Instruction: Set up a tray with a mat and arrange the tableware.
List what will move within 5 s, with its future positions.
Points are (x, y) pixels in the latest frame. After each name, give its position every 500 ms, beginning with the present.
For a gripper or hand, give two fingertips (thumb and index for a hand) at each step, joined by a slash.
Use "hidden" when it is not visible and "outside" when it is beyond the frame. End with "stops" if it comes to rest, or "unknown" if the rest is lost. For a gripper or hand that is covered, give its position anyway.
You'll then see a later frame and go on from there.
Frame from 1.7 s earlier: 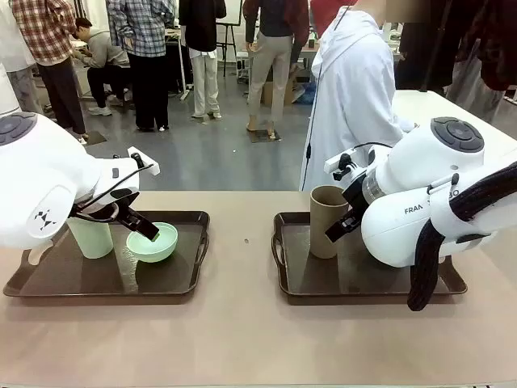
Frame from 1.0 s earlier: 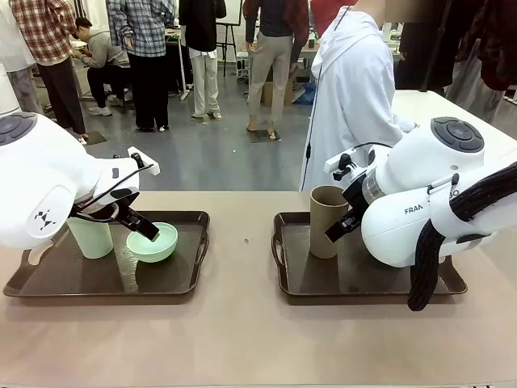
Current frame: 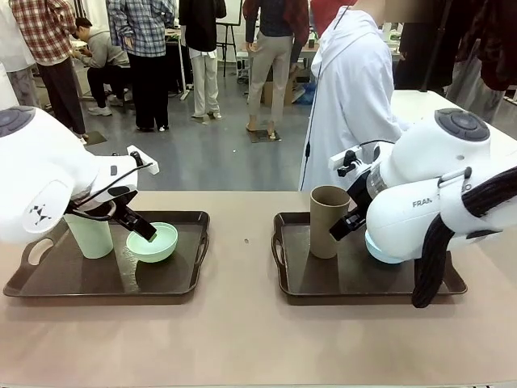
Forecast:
teal cloth mat: hidden hidden hidden (416, 132) (398, 134) (325, 142) (258, 145) (207, 147) (182, 154) (163, 163) (142, 168)
hand on the left: outside outside outside (417, 129)/(419, 134) (389, 130)/(389, 134) (303, 133)/(306, 140) (238, 129)/(235, 133) (197, 129)/(190, 130) (172, 136)/(164, 135) (150, 143)/(142, 143) (124, 149)/(115, 149)
hand on the right: outside outside outside (414, 117)/(422, 119) (393, 121)/(401, 122) (335, 128)/(343, 131) (283, 133)/(285, 139) (229, 143)/(229, 150) (205, 153)/(206, 160) (190, 163)/(190, 170) (170, 164)/(174, 172)
robot's left gripper: (152, 238)/(126, 220) (113, 240)/(89, 219) (77, 243)/(51, 221) (81, 235)/(56, 218) (40, 191)/(30, 201) outside outside stops
robot's right gripper: (363, 220)/(335, 237) (406, 225)/(368, 242) (426, 232)/(383, 250) (434, 230)/(393, 237) outside/(500, 200) outside outside outside stops

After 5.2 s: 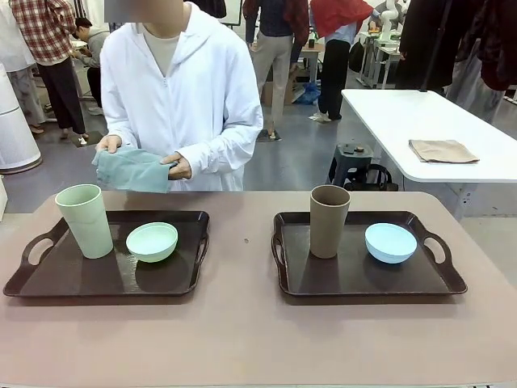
teal cloth mat: (133, 170) (137, 162) (127, 164) (119, 168) (121, 168) (133, 165) (142, 158) (134, 159) (140, 161) (148, 162) (149, 165)
hand on the left: (112, 151)/(103, 152) (116, 146)/(106, 148) (105, 149)/(95, 151) (97, 154)/(86, 155) (98, 154)/(87, 155) (112, 149)/(101, 151) (122, 136)/(111, 137) (129, 131)/(119, 133) (140, 129)/(131, 132) (150, 128)/(144, 132) (157, 130)/(154, 135)
hand on the right: (162, 162)/(168, 171) (172, 155)/(175, 163) (167, 156)/(168, 162) (161, 159)/(160, 165) (162, 157)/(163, 164) (172, 153)/(173, 159) (178, 155)/(182, 161) (174, 149)/(172, 158) (161, 135)/(158, 146) (157, 124)/(156, 137) (162, 125)/(164, 138)
robot's left gripper: outside outside outside outside outside outside outside outside outside outside/(6, 164) (9, 191)/(36, 174)
robot's right gripper: outside outside outside outside outside outside (479, 200)/(451, 167) (364, 168)/(324, 140) (359, 165)/(319, 139) (340, 189)/(297, 172) (281, 197)/(239, 193)

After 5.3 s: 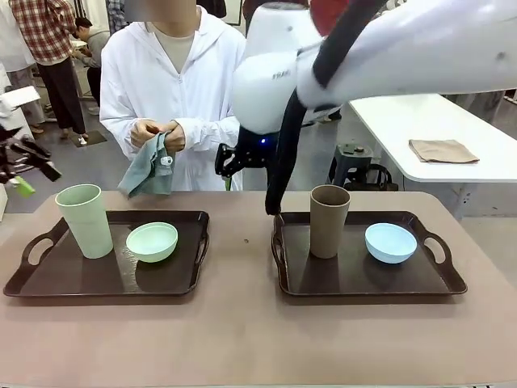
teal cloth mat: (149, 168) (152, 172) (153, 172) (156, 170) (158, 168) (143, 153) (135, 135) (135, 124) (143, 132) (145, 120) (145, 137)
hand on the left: (159, 130)/(155, 137) (158, 135)/(151, 141) (158, 136)/(150, 141) (144, 134)/(134, 137) (131, 132)/(119, 133) (111, 115)/(104, 118) (95, 96)/(97, 103) (107, 72)/(109, 78) (135, 73)/(131, 80) (145, 86)/(137, 91) (146, 106)/(138, 111)
hand on the right: (162, 129)/(163, 138) (163, 133)/(162, 141) (162, 133)/(162, 141) outside outside outside outside outside outside (153, 99)/(162, 99) outside
robot's left gripper: (30, 196)/(57, 180) (86, 183)/(105, 169) (68, 190)/(90, 176) (40, 198)/(68, 180) (11, 200)/(40, 179) (29, 216)/(52, 196) (37, 216)/(58, 197) (47, 219)/(68, 200) (59, 225)/(76, 206) (73, 234)/(91, 212) (84, 241)/(98, 224)
robot's right gripper: (268, 189)/(229, 188) (257, 194)/(220, 194) (260, 191)/(222, 191) (253, 193)/(215, 194) (232, 204)/(196, 207) (204, 213)/(167, 216) (199, 216)/(162, 219) (195, 221)/(157, 225) (192, 234)/(154, 238) (195, 237)/(157, 241) (182, 243)/(166, 245)

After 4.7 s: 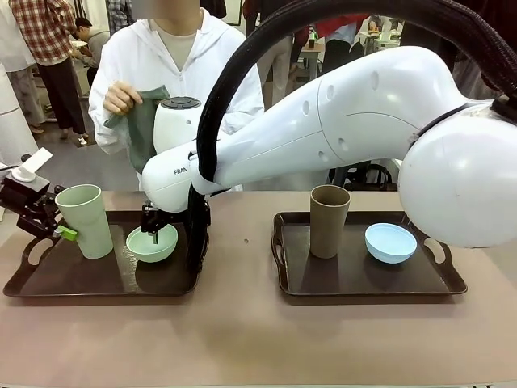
light green cup: (86, 220) (87, 221) (87, 221) (84, 217) (57, 175) (36, 143) (39, 148) stops
light green bowl: (152, 242) (152, 242) (150, 242) (148, 238) (145, 204) (136, 182) (143, 187) stops
teal cloth mat: (144, 129) (146, 142) (149, 152) (160, 147) (158, 150) (137, 121) (129, 113) (129, 163) (113, 211) (106, 252) (103, 268)
hand on the left: (141, 101)/(133, 105) (149, 110)/(141, 115) (155, 116)/(149, 123) (152, 117)/(148, 123) (143, 120)/(141, 128) (78, 81)/(81, 95) (51, 53)/(54, 62) (24, 108)/(23, 117) (20, 175)/(13, 188) (14, 224)/(4, 239) (28, 228)/(14, 237)
hand on the right: outside outside outside outside outside outside outside (220, 132)/(218, 142) (208, 210)/(206, 217) (190, 240)/(196, 263) (206, 229)/(210, 248)
robot's left gripper: (76, 238)/(94, 216) (92, 237)/(97, 231) (88, 239)/(98, 227) (82, 241)/(98, 222) (54, 195)/(72, 177) (33, 168)/(53, 147) (37, 173)/(57, 153) stops
robot's right gripper: (194, 238)/(157, 241) (178, 243)/(168, 244) (174, 243)/(171, 243) (173, 241)/(171, 241) (173, 203)/(171, 203) (169, 181)/(167, 181) (175, 186)/(173, 186) stops

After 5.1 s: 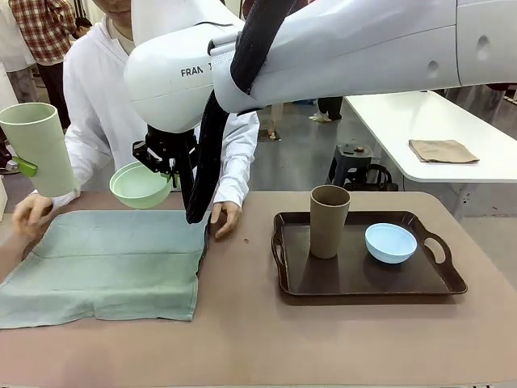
light green cup: (39, 148) (39, 148) (39, 148) (39, 148) (63, 179) (77, 190) (81, 197) (89, 210) (95, 219) stops
light green bowl: (141, 185) (141, 185) (141, 185) (141, 185) (153, 207) (152, 218) (155, 225) (157, 235) (157, 239) stops
hand on the left: (33, 222)/(19, 229) (67, 208)/(58, 216) (81, 201)/(73, 208) (110, 183)/(105, 191) (148, 190)/(143, 196) (145, 192)/(141, 199) (149, 192)/(145, 199) (155, 191)/(150, 198) outside outside outside
hand on the right: (213, 221)/(216, 237) (211, 204)/(212, 213) (221, 199)/(224, 205) (246, 188)/(250, 195) outside outside outside outside outside (299, 188)/(302, 194) outside
robot's left gripper: (37, 173)/(57, 153) (37, 172)/(57, 153) (37, 172)/(57, 153) (37, 173)/(57, 153) (59, 202)/(78, 183) (76, 212)/(92, 193) (78, 217)/(94, 199) (87, 231)/(102, 213) (92, 239)/(107, 221) (92, 240)/(108, 220) (76, 243)/(94, 221)
robot's right gripper: (173, 184)/(171, 184) (173, 184)/(171, 184) (173, 184)/(171, 184) (173, 184)/(171, 184) (181, 207)/(179, 207) (177, 219)/(175, 219) (179, 223)/(178, 223) (181, 236)/(179, 236) (180, 239)/(179, 239) (192, 239)/(168, 239) (202, 227)/(178, 230)

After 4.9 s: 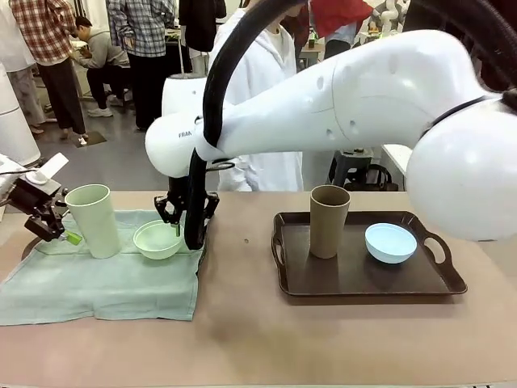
beige cloth mat: (443, 151) (443, 151) (443, 151) (443, 151) (442, 151) (437, 152) (431, 153) (419, 154) (379, 156) (338, 158) (322, 162)
hand on the left: outside outside (396, 186)/(393, 193) (423, 172)/(420, 179) (444, 161)/(441, 168) outside outside outside outside (292, 147)/(289, 154) (291, 149)/(288, 156)
hand on the right: outside outside outside outside (406, 137)/(414, 137) outside outside outside outside (340, 145)/(351, 150) (344, 148)/(354, 154)
robot's left gripper: (81, 242)/(98, 221) (58, 236)/(74, 215) (29, 207)/(25, 185) (27, 181)/(17, 165) (39, 172)/(25, 159) (36, 175)/(24, 161) (37, 174)/(23, 161) (54, 183)/(15, 174) (56, 188)/(15, 180) (34, 175)/outside outside
robot's right gripper: (203, 229)/(170, 232) (220, 216)/(193, 220) (261, 203)/(232, 206) (297, 191)/(267, 197) (303, 188)/(273, 195) (303, 188)/(273, 195) (304, 188)/(274, 195) (376, 192)/(343, 192) (415, 195)/(380, 191) (444, 199)/(416, 186) (512, 224)/(498, 201)

